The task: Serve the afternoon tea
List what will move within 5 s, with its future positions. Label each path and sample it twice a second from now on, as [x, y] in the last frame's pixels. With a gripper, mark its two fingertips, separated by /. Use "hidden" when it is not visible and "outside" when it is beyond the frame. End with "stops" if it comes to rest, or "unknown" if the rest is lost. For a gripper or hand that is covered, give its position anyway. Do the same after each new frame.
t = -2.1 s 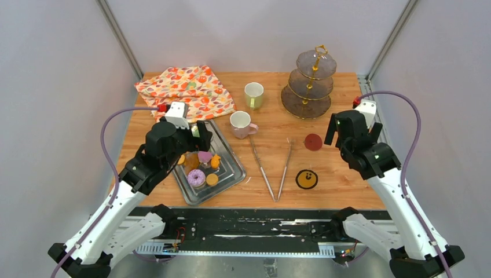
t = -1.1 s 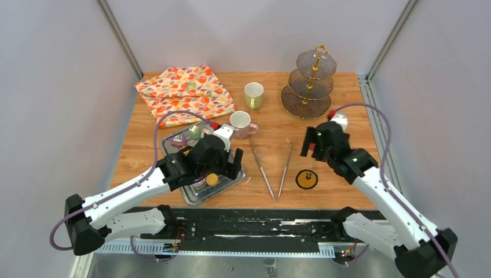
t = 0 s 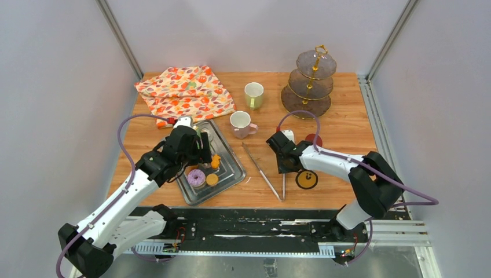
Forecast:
robot's left gripper: [187, 155]/[210, 152] [192, 153]/[215, 151] [197, 150]/[219, 148] [198, 150]/[220, 148] stops
robot's right gripper: [283, 170]/[287, 169] [276, 169]/[294, 165] [271, 182]/[290, 177] [269, 182]/[288, 177] [266, 183]/[285, 178] [263, 185]/[282, 180] [271, 179]/[280, 178] [273, 181]/[281, 176] [270, 178]/[286, 168] [271, 176]/[289, 166] [269, 180]/[286, 170]

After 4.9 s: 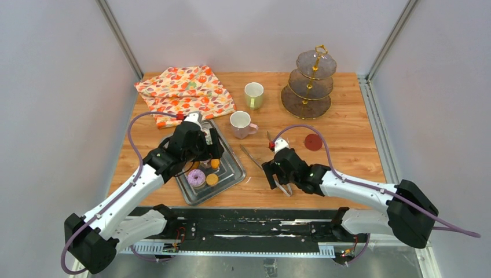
metal tongs: [271, 166] [269, 166] [268, 164] [277, 170] [283, 171] [284, 174] [285, 175] [285, 175] [282, 179] [272, 192] [264, 195]
metal tray of pastries: [203, 163] [203, 163] [203, 163] [203, 163] [203, 163] [203, 163] [203, 163] [210, 165] [219, 174] stops
orange fish-shaped pastry: [216, 161] [216, 161] [216, 161] [216, 161] [216, 161] [216, 161] [216, 161] [222, 164] [233, 173] stops
round orange biscuit: [212, 180] [212, 180] [212, 180] [212, 180] [212, 180] [212, 180] [212, 180] [219, 183] [232, 191] stops
pink cupcake: [205, 157] [205, 157] [205, 157] [205, 157] [205, 157] [205, 157] [205, 157] [211, 160] [223, 169] stops
green cake slice: hidden hidden hidden [202, 146] [202, 146] [202, 146] [202, 146] [208, 149] [218, 157] stops
robot's left gripper: [201, 150]/[223, 148] [200, 150]/[222, 147] [199, 148]/[221, 146] [173, 141]/[194, 132] [150, 146]/[166, 132] [149, 150]/[160, 135] [156, 148]/[166, 133] [163, 150]/[172, 136] [170, 162]/[180, 147] [159, 139]/[175, 123] [158, 141]/[177, 126]
robot's right gripper: [269, 178]/[286, 169] [265, 179]/[281, 170] [262, 171]/[275, 165] [276, 172]/[279, 171] [283, 174]/[286, 172] [284, 177]/[287, 176] [284, 178]/[286, 177] [284, 179]/[286, 177] [281, 182]/[284, 181] [270, 193]/[276, 188] [262, 200]/[269, 193]

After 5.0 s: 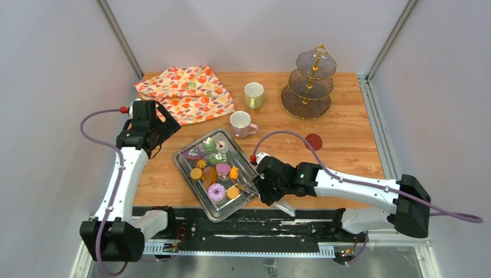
metal tongs: [265, 196] [262, 190] [271, 180] [288, 155] [313, 128] [314, 121] [314, 113] [311, 107] [311, 109] [311, 128] [273, 187]
orange fish-shaped pastry: [234, 174] [237, 171] [247, 160] [263, 129] [296, 101] [299, 97] [304, 91] stops
robot's right gripper: [263, 200]/[270, 194] [257, 195]/[263, 190] [266, 186]/[272, 182] [289, 153]/[296, 150] [310, 127]/[317, 126] [310, 122]/[317, 121] [310, 113]/[317, 113] [306, 108]/[313, 108] [308, 104]/[317, 105] [310, 127]/[313, 126] [269, 189]/[272, 185]

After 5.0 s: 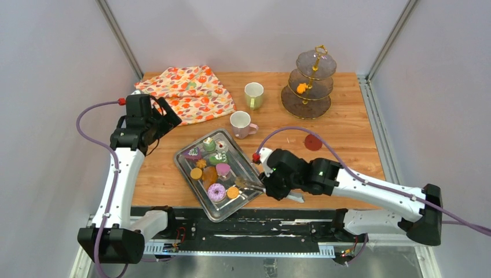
metal tongs: [270, 191] [265, 196] [264, 198] [263, 197] [280, 175] [319, 141] [330, 119] [327, 111] [325, 108] [302, 139] [278, 171]
round orange biscuit: [232, 193] [232, 193] [232, 193] [233, 191] [254, 155] [308, 113] [323, 95] [318, 92] stops
robot's left gripper: [160, 133]/[179, 119] [160, 133]/[179, 119] [161, 133]/[180, 119] [161, 133]/[180, 119] [162, 134]/[181, 120] [162, 135]/[181, 121] [163, 134]/[182, 121] [174, 132]/[194, 123] stops
robot's right gripper: [268, 193]/[271, 188] [265, 201]/[270, 192] [261, 205]/[266, 195] [262, 201]/[265, 195] [279, 173]/[285, 168] [319, 139]/[326, 139] [328, 119]/[336, 120] [323, 110]/[329, 111] [322, 104]/[331, 106] [327, 114]/[330, 114] [282, 163]/[285, 162]

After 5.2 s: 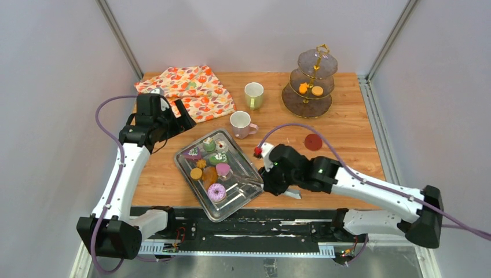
metal tongs: [267, 187] [256, 185] [251, 182] [267, 164] [294, 136] [322, 104] [323, 85] [322, 85] [326, 88] [332, 91] [316, 111]
pink cupcake: [223, 170] [223, 170] [222, 169] [237, 143] [265, 106] [301, 72] [305, 54] [308, 56] stops
robot's right gripper: [265, 188]/[268, 184] [255, 188]/[260, 181] [249, 185]/[253, 179] [254, 177]/[256, 176] [298, 134]/[300, 133] [320, 105]/[322, 106] [319, 85]/[321, 86] [319, 87]/[321, 89] [323, 89]/[325, 92] [330, 91]/[332, 93] [327, 101]/[329, 102]

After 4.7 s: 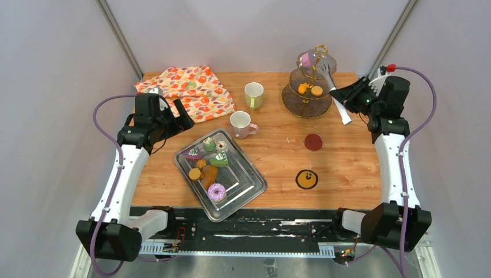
metal tongs: [335, 92] [303, 123] [270, 187] [259, 182] [252, 178] [254, 175] [282, 152] [313, 127] [344, 103] [341, 88] [335, 87]
green cake slice: [219, 160] [219, 160] [219, 160] [219, 160] [218, 159] [220, 153] [256, 126] [295, 97] [335, 68] [332, 55] [323, 57]
robot's right gripper: [331, 93]/[333, 94] [299, 124]/[302, 124] [269, 186]/[271, 184] [256, 183]/[261, 177] [251, 184]/[256, 178] [256, 178]/[257, 177] [276, 165]/[278, 163] [335, 118]/[338, 118] [348, 106]/[350, 106] [340, 91]/[342, 91] [331, 90]/[337, 90]

